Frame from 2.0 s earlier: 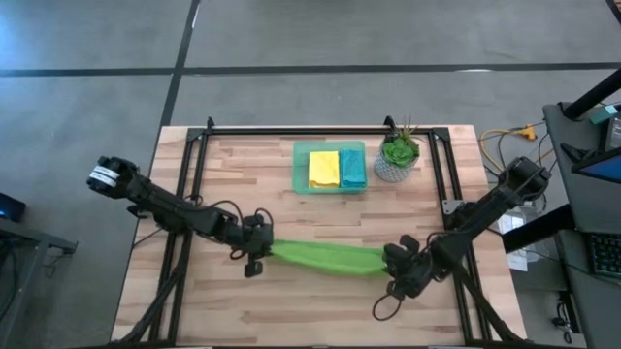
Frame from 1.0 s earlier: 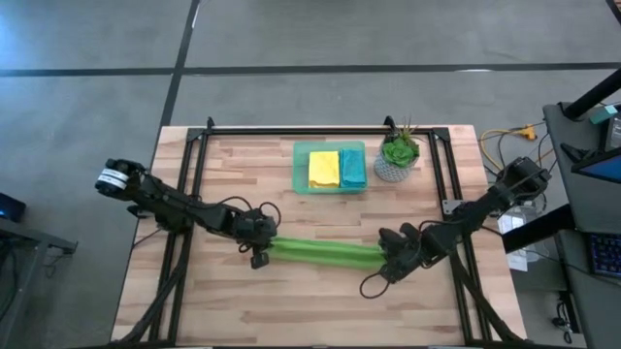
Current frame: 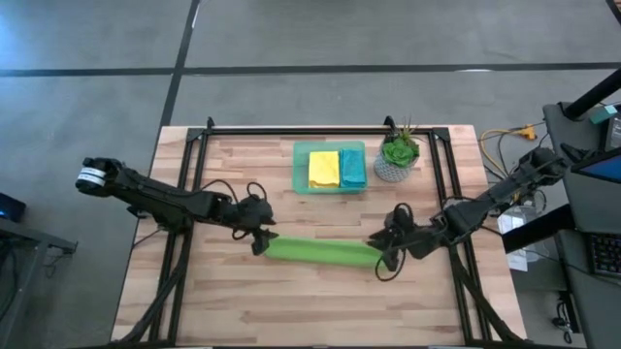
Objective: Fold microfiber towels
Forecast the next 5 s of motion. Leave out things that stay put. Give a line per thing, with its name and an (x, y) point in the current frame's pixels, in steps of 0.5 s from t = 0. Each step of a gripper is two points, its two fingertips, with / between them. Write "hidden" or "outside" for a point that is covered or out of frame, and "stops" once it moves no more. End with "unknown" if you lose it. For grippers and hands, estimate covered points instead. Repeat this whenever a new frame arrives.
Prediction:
robot's left gripper: (274, 225)/(277, 235) (278, 230)/(279, 238) (277, 244)/(278, 246) (278, 251)/(278, 251) (278, 236)/(278, 236) (270, 241)/(270, 241) stops
robot's right gripper: (368, 242)/(370, 237) (335, 264)/(338, 257) (343, 262)/(346, 257) (340, 263)/(341, 260) (318, 259)/(322, 247) (318, 274)/(321, 252) (323, 273)/(326, 253) (321, 268)/(324, 249) (323, 265)/(326, 246) (325, 267)/(328, 248) (326, 259)/(327, 248)

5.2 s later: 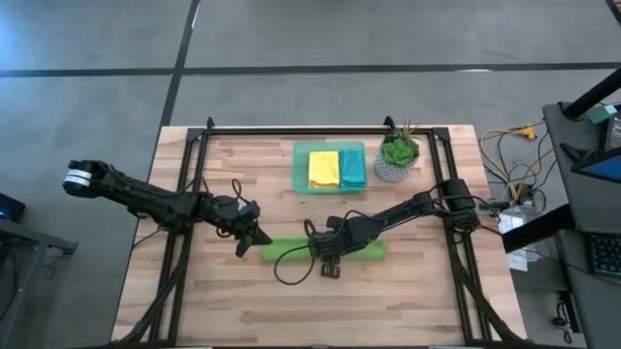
green microfiber towel: (322, 249) (321, 251) (300, 254) (284, 239) (263, 221) (250, 222) (261, 233) (274, 240) (280, 236) (280, 231) (280, 221)
robot's left gripper: (272, 243)/(272, 243) (272, 243)/(272, 243) (275, 242)/(275, 242) (274, 230)/(274, 230) (246, 198)/(246, 198) (202, 161)/(202, 161) (220, 161)/(220, 161) (226, 171)/(219, 180) (231, 154)/(220, 165) (263, 131)/(244, 154) (270, 161)/(249, 185)
robot's right gripper: (326, 256)/(328, 249) (325, 251)/(325, 251) (309, 249)/(309, 249) (292, 230)/(292, 230) (277, 210)/(277, 210) (259, 202)/(259, 202) (273, 210)/(273, 210) (283, 211)/(283, 211) (291, 206)/(291, 206) (292, 205)/(292, 204) (286, 186)/(286, 186)

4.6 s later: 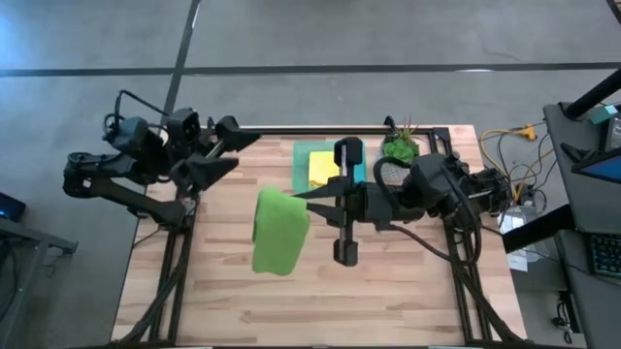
green microfiber towel: (280, 231) (279, 218) (278, 206) (284, 200) (275, 204) (274, 204) (275, 217) (276, 220) (276, 214) (276, 208) (271, 202)
robot's left gripper: (263, 135)/(244, 158) (271, 165)/(250, 190) (275, 186)/(250, 211) (286, 196)/(264, 220) (279, 180)/(261, 205) (272, 176)/(254, 201) (268, 189)/(242, 214) (278, 180)/(257, 204) (277, 174)/(255, 200) (277, 187)/(250, 213) (276, 190)/(248, 216)
robot's right gripper: (292, 200)/(292, 200) (285, 184)/(285, 184) (280, 170)/(280, 170) (279, 162)/(279, 162) (279, 178)/(279, 178) (281, 176)/(281, 176) (281, 183)/(281, 183) (285, 199)/(285, 199) (287, 196)/(287, 196) (282, 177)/(282, 177) (272, 171)/(272, 171)

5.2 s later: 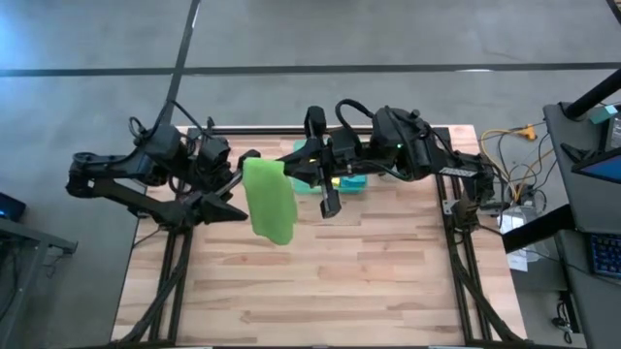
green microfiber towel: (270, 200) (269, 200) (269, 200) (269, 200) (271, 198) (274, 195) (276, 192) (283, 189) (313, 174) (326, 159) (324, 161)
robot's left gripper: (278, 191)/(251, 217) (286, 193)/(263, 217) (280, 198)/(268, 211) (277, 202)/(272, 208) (273, 203)/(273, 204) (276, 201)/(276, 202) (273, 200)/(273, 201) (276, 198)/(276, 199) (315, 177)/(315, 177) (327, 161)/(327, 161) (333, 160)/(333, 160)
robot's right gripper: (272, 167)/(272, 167) (272, 166)/(272, 166) (272, 166)/(272, 166) (272, 166)/(272, 166) (272, 168)/(272, 168) (280, 167)/(279, 159) (305, 154)/(304, 146) (325, 154)/(325, 147) (343, 158)/(343, 152) (376, 162)/(375, 157) (388, 162)/(388, 158)

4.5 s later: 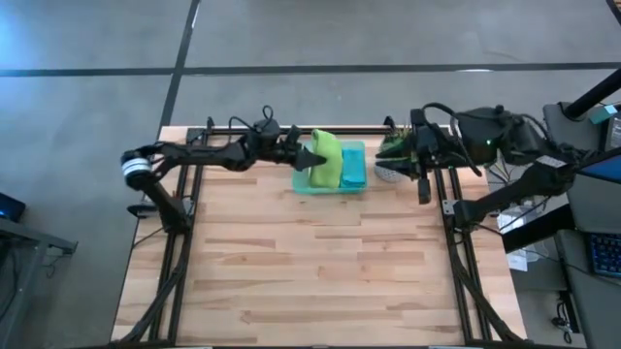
green microfiber towel: (326, 159) (324, 161) (322, 163) (314, 163) (307, 163) (302, 163) stops
translucent teal plastic bin: (329, 167) (324, 167) (318, 167) (312, 167) stops
yellow folded towel: (324, 169) (318, 169) (313, 169) (306, 168) stops
blue folded towel: (352, 168) (347, 168) (342, 168) (336, 167) stops
robot's left gripper: (327, 161)/(327, 161) (333, 160)/(333, 160) (324, 166)/(324, 166) (314, 162)/(315, 163) (298, 164)/(304, 166) (284, 162)/(298, 170) (292, 159)/(297, 164) (298, 156)/(299, 156) (295, 165)/(295, 165) (297, 174)/(297, 174) (290, 183)/(290, 183)
robot's right gripper: (376, 162)/(375, 157) (388, 162)/(388, 158) (401, 155)/(401, 150) (399, 155)/(399, 150) (393, 159)/(393, 154) (391, 162)/(391, 157) (389, 163)/(388, 158) stops

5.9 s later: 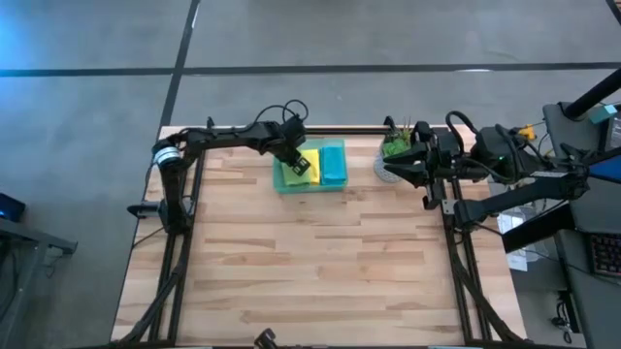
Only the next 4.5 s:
robot's left gripper: (296, 159)/(296, 159) (298, 151)/(298, 151) (300, 175)/(300, 175) (292, 179)/(292, 179) (279, 189)/(279, 189) (280, 207)/(280, 207) (284, 196)/(284, 196) (288, 193)/(288, 193) (255, 144)/(255, 144) (205, 142)/(205, 142)
robot's right gripper: (383, 167)/(383, 162) (381, 169)/(381, 164) (377, 170)/(377, 165) (375, 172)/(374, 167) (359, 198)/(358, 195) (353, 192)/(352, 189) (354, 191)/(353, 189) (354, 197)/(354, 194) (381, 135)/(381, 135) (449, 134)/(449, 134)

